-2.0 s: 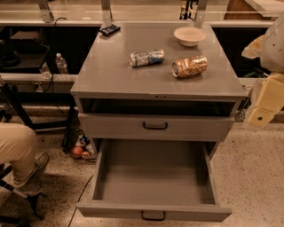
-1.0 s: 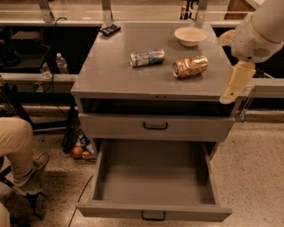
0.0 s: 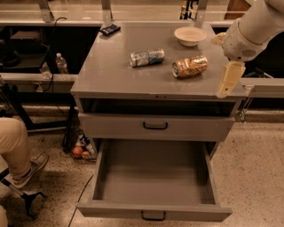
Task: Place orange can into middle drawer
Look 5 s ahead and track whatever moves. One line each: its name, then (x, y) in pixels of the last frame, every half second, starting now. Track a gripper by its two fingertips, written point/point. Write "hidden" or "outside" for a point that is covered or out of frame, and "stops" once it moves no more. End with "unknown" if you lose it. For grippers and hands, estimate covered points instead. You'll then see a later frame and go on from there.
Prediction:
orange can: (189, 67) (189, 67) (189, 67) (189, 67) (189, 67) (189, 67) (189, 67) (190, 67) (193, 66) (195, 65) (199, 67)
robot gripper: (220, 96)/(211, 41) (220, 93)/(208, 41) (220, 90)/(205, 40) (214, 86)/(199, 39) (209, 85)/(194, 39) (206, 85)/(191, 41) (203, 86)/(188, 43) (202, 85)/(188, 46) (201, 81)/(190, 51) (200, 77)/(192, 55) (203, 78)/(195, 59)

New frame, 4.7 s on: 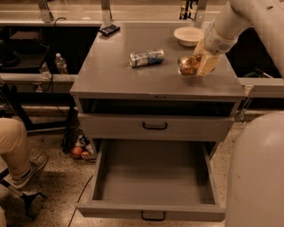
orange can: (196, 65) (201, 68) (198, 81) (188, 104) (172, 137) (170, 147) (169, 153) (160, 166) (153, 172) (148, 172) (143, 171)
robot gripper: (199, 75)/(193, 57) (204, 80)/(197, 59) (201, 94)/(194, 72) (191, 118)/(184, 94) (173, 151)/(167, 128) (171, 161)/(166, 138) (170, 166)/(165, 143) (161, 179)/(159, 158) (152, 184)/(154, 164) (148, 183)/(150, 163) (143, 183)/(146, 163)

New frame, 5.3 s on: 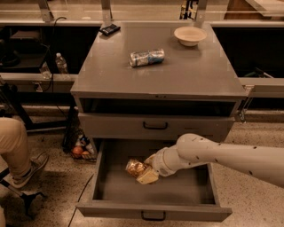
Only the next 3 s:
orange can: (140, 171) (136, 174) (131, 176) (129, 176) (127, 175) (124, 179) (123, 180)
robot gripper: (140, 183)/(143, 163) (135, 185)/(138, 166) (130, 187)/(134, 168) (127, 186)/(132, 168) (126, 184)/(130, 167) (124, 190)/(135, 161) (126, 191)/(143, 157)

